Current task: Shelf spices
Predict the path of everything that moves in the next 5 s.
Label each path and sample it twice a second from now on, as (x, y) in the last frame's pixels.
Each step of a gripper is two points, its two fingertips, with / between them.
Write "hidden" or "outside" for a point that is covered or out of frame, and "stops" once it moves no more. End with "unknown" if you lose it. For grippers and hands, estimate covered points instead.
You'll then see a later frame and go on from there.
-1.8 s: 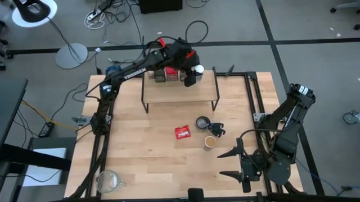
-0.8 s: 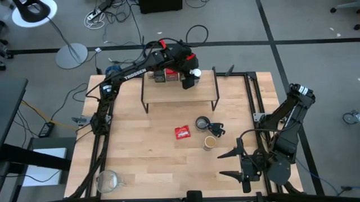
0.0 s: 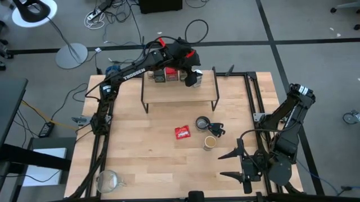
robot's left gripper: (201, 65)/(202, 75) (201, 79)/(201, 80) (197, 84)/(197, 84) (198, 84)/(198, 84) (197, 83)/(197, 83) (196, 81)/(196, 81) (206, 83)/(206, 83) (209, 75)/(209, 75) (203, 73)/(203, 74) (200, 75)/(200, 76) (205, 73)/(205, 73)
robot's right gripper: (220, 173)/(218, 159) (221, 174)/(219, 160) (221, 174)/(219, 160) (221, 174)/(219, 160) (222, 174)/(219, 160) (222, 174)/(219, 160) (221, 173)/(219, 159) (219, 168)/(218, 156) (219, 168)/(218, 155) (219, 167)/(218, 155) (210, 145)/(212, 136)

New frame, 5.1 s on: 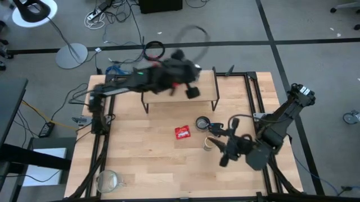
robot's left gripper: (201, 69)/(201, 69) (171, 80)/(171, 80) (161, 110)/(161, 110) (153, 129)/(154, 130) (148, 132)/(148, 132) (148, 132)/(148, 133) (148, 132)/(148, 133) (148, 132)/(148, 133) (148, 132)/(148, 132) (151, 132)/(151, 132) (153, 132)/(153, 132)
robot's right gripper: (208, 138)/(209, 132) (203, 97)/(203, 97) (205, 77)/(205, 77) (206, 71)/(206, 71) (200, 74)/(200, 74) (197, 74)/(197, 74) (199, 76)/(199, 76) (206, 91)/(206, 91) (212, 132)/(212, 132) (207, 142)/(207, 138) (212, 149)/(212, 134)

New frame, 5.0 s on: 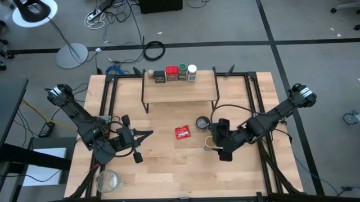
tan-lidded spice jar: (209, 144) (209, 144) (209, 144) (209, 143) (208, 131) (205, 103) (210, 77) (214, 63) (206, 69) stops
robot's right gripper: (212, 149)/(212, 134) (212, 148)/(212, 135) (210, 149)/(209, 137) (210, 150)/(209, 140) (209, 140)/(208, 129) (207, 109)/(208, 96) (213, 81)/(216, 69) (215, 67)/(218, 56) (206, 72)/(208, 62) stops

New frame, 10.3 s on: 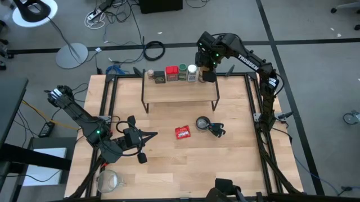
robot's left gripper: (157, 133)/(157, 133) (157, 133)/(157, 133) (157, 133)/(157, 133) (157, 133)/(157, 133) (157, 133)/(157, 133) (157, 133)/(157, 133) (158, 133)/(158, 133) (153, 115)/(153, 115) (145, 102)/(145, 102) (141, 101)/(142, 101) (137, 99)/(137, 99)
robot's right gripper: (203, 77)/(204, 67) (203, 77)/(204, 68) (202, 78)/(204, 68) (203, 79)/(204, 69) (199, 71)/(202, 59) (205, 63)/(207, 48) (228, 89)/(226, 81) (210, 108)/(210, 107) (194, 92)/(194, 92) (197, 82)/(197, 82) (201, 78)/(201, 78)

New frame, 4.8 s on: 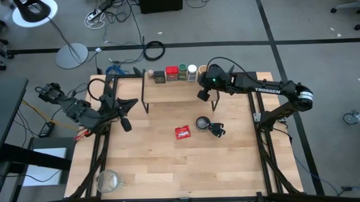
robot's left gripper: (139, 100)/(139, 100) (137, 100)/(137, 100) (146, 102)/(146, 102) (156, 93)/(157, 93) (160, 88)/(160, 88) (159, 83)/(159, 83) (160, 80)/(160, 81) (162, 80)/(162, 80) (162, 81)/(162, 81) (159, 81)/(159, 82) (154, 82)/(154, 82)
robot's right gripper: (200, 80)/(200, 80) (202, 78)/(202, 78) (193, 86)/(193, 86) (203, 105)/(203, 105) (207, 125)/(207, 125) (213, 132)/(213, 132) stops

